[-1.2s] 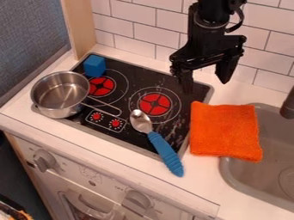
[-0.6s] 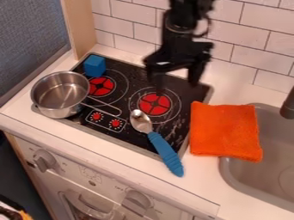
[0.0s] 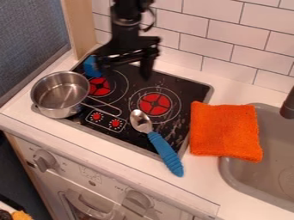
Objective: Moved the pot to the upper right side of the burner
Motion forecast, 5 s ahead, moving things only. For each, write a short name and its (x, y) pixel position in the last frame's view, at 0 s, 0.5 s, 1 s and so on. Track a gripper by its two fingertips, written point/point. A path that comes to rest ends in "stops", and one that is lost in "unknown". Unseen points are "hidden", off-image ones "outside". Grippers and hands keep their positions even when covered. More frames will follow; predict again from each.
silver pot with wire handle: (63, 96) (63, 96) (63, 96) (64, 97) (67, 100) (69, 103) (77, 86) (120, 65) (164, 62) (175, 80) (179, 81)
black robot gripper: (111, 86)/(145, 79) (83, 91)/(116, 83) (83, 96)/(115, 89) (85, 98)/(113, 93) (89, 98)/(105, 95) (91, 100)/(98, 97) (100, 83)/(106, 80) (143, 65)/(149, 63) (185, 65)/(193, 64) (193, 83)/(202, 83) (195, 83)/(208, 83)

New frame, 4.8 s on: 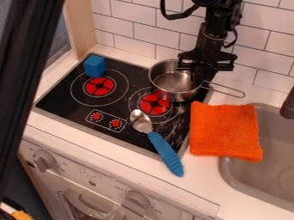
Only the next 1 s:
black robot gripper: (197, 85)/(206, 85) (193, 80)/(212, 80) (189, 75)/(219, 75)

